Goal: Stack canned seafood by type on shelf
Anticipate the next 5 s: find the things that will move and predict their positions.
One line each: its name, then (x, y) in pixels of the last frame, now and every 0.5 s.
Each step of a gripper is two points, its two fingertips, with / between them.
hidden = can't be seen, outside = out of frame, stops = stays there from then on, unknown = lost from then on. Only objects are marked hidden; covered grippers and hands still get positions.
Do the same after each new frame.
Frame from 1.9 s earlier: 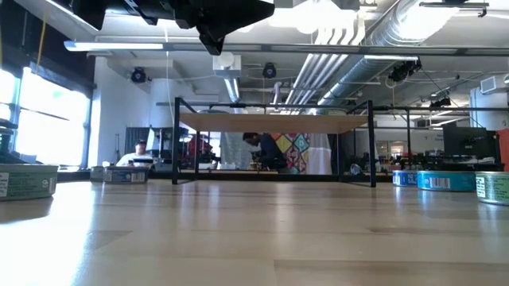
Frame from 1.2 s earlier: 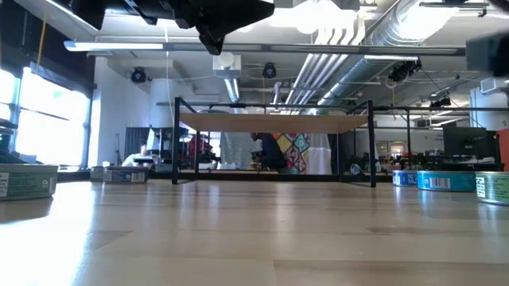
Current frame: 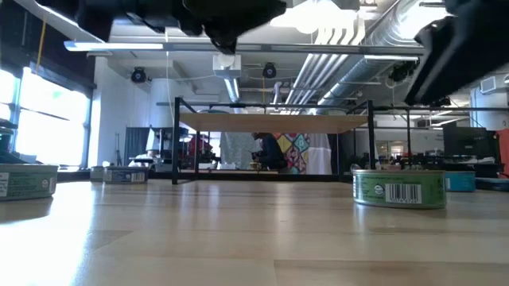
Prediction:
green seafood can: (399, 189) (399, 189) (371, 189) (370, 176) (369, 164) (371, 156) (378, 159) (381, 157) (381, 152) (387, 138) (340, 60)
robot's left gripper: (286, 9)/outside (368, 74)/(370, 76) (381, 89)/(375, 112) (347, 150)/(335, 177) (342, 153)/(333, 177) (339, 154)/(336, 172) (342, 152)/(339, 166) (340, 153)/(340, 165) (341, 152)/(341, 163) (284, 154)/(281, 167) (245, 169)/(247, 181)
robot's right gripper: (421, 105)/(408, 105) (420, 182)/(403, 173) (386, 183)/(385, 182) (368, 150)/(368, 150) (363, 127)/(363, 127) (348, 113)/(348, 113) (352, 109)/(351, 110) (415, 73)/(376, 88) (412, 161)/(375, 146) (393, 125)/(377, 121) (339, 60)/(339, 54)

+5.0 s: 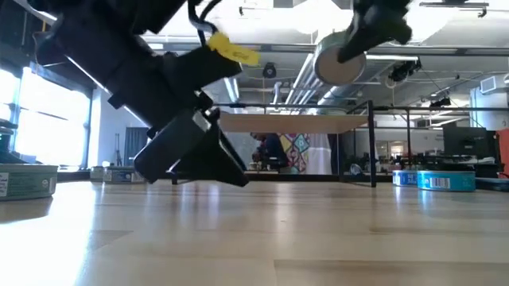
green seafood can: (340, 60) (340, 98) (340, 103) (340, 107) stops
blue albacore tuna can: hidden hidden hidden hidden hidden hidden hidden (504, 189) (488, 190) stops
robot's left gripper: (245, 169)/(247, 181) (253, 160)/(255, 171) (257, 156)/(259, 167) (266, 143)/(269, 152) (284, 113)/(288, 120) (296, 99)/(300, 104) (297, 99)/(301, 105) (299, 53)/(302, 52) outside (306, 39)/(306, 34) (327, 59)/(320, 63)
robot's right gripper: (339, 60)/(339, 54) (341, 100)/(339, 93) (342, 107)/(340, 95) (347, 70)/(344, 70) outside outside outside (504, 170)/(504, 170) (357, 131)/(357, 131) (418, 99)/(418, 100) (451, 111)/(416, 119)

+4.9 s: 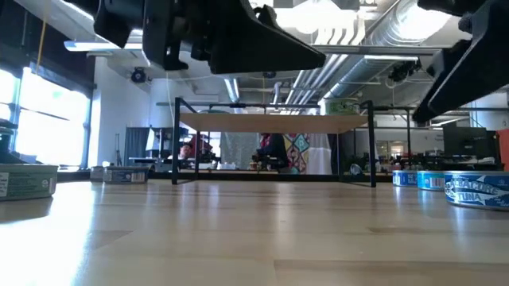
blue albacore tuna can: (488, 190) (488, 190) (488, 190) (456, 190) (419, 185) (412, 187) (413, 191) (414, 195) (414, 195) (393, 191) (390, 143)
robot's left gripper: (323, 62)/(317, 63) (346, 85)/(333, 100) (382, 94)/(380, 109) (383, 91)/(375, 118) (377, 109)/(364, 139) (371, 121)/(357, 151) (374, 74)/(366, 92) (376, 138)/(361, 163) (402, 176)/(394, 189) (384, 165)/(384, 166) (387, 95)/(387, 95)
robot's right gripper: (434, 110)/(416, 120) (464, 147)/(419, 140) outside/(493, 153) (462, 192)/(455, 187) (420, 166)/(420, 166) (410, 129)/(410, 129) (411, 93)/(411, 93) (418, 41)/(418, 41) (462, 14)/(462, 14) outside/(504, 42) (475, 94)/(416, 89)

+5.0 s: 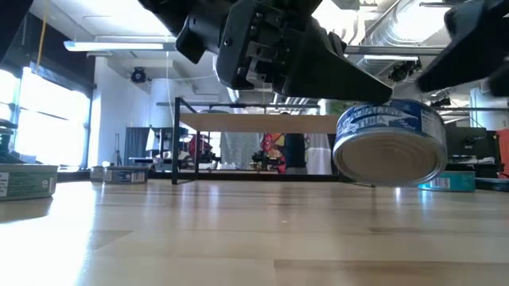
blue albacore tuna can: (390, 143) (362, 160) (341, 171) (345, 174) (349, 174) (347, 177) (351, 182) (348, 187) (342, 181) (335, 172) (328, 164)
robot's left gripper: (387, 95)/(387, 95) (391, 87)/(391, 87) (363, 33)/(363, 33) (250, 70)/(250, 70) (260, 69)/(243, 76) (307, 132)/(295, 159) (351, 161)/(350, 188) (345, 184)/(342, 201) (332, 150)/(332, 150) (328, 118)/(328, 118) (325, 124)/(325, 124)
robot's right gripper: (475, 94)/(416, 89) (393, 179)/(373, 146) (372, 178)/(372, 177) (366, 134)/(366, 134) (367, 130)/(367, 130) (376, 92)/(376, 92) (392, 167)/(396, 162) (373, 179)/(372, 177) (398, 116)/(390, 120) (417, 93)/(388, 98) (358, 159)/(339, 141)

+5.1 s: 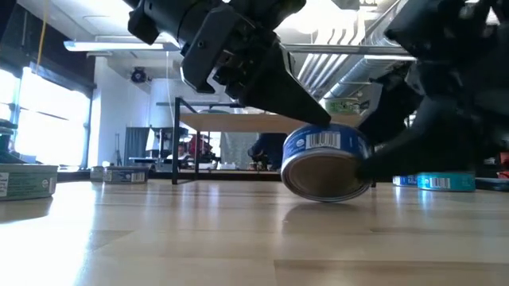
blue albacore tuna can: (327, 162) (324, 136) (309, 116) (276, 103) (267, 106) (270, 111) stops
teal seafood can: (446, 181) (446, 181) (446, 181) (446, 181) (446, 181) (446, 181) (446, 181) (446, 181) (446, 181) (446, 181) (427, 183)
robot's left gripper: (326, 122)/(326, 122) (316, 89)/(315, 89) (207, 74)/(204, 73) (135, 86)/(133, 85) (113, 56)/(111, 52) (113, 51)/(110, 47) (113, 47)/(110, 41) outside (151, 27)/(153, 22) (161, 55)/(162, 51) (167, 38)/(167, 34)
robot's right gripper: (355, 175)/(338, 154) (346, 167)/(340, 158) (332, 45)/(330, 43) (270, 66)/(271, 61) (273, 111)/(273, 105) (270, 101)/(272, 91) (307, 60)/(304, 59) (453, 27)/(419, 46) outside/(505, 76) (443, 143)/(444, 140) (442, 173)/(442, 173)

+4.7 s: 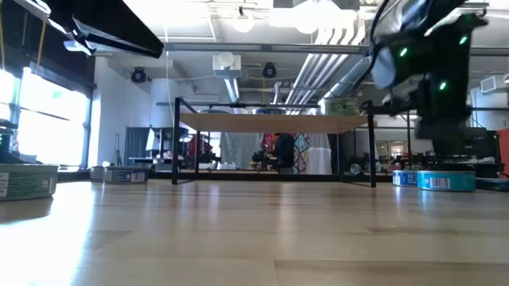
teal seafood can: (446, 181) (414, 185) (382, 188) (350, 191) (350, 191) (351, 191) (324, 193) (278, 133) (242, 59) (218, 95) (215, 106)
robot's left gripper: (163, 52)/(164, 48) (165, 31)/(164, 26) outside (223, 49)/(223, 44) (331, 116)/(322, 118) (339, 189)/(335, 197) (318, 173)/(318, 173) (278, 99)/(278, 99) (250, 29)/(250, 29) (229, 82)/(229, 82) (220, 96)/(221, 97)
robot's right gripper: (441, 160)/(441, 160) (443, 176)/(443, 176) (323, 136)/(323, 136) (400, 74)/(400, 74) (444, 96)/(444, 96) (427, 77)/(427, 78) (425, 78)/(425, 78) (410, 71)/(410, 71) (391, 78)/(391, 78) stops

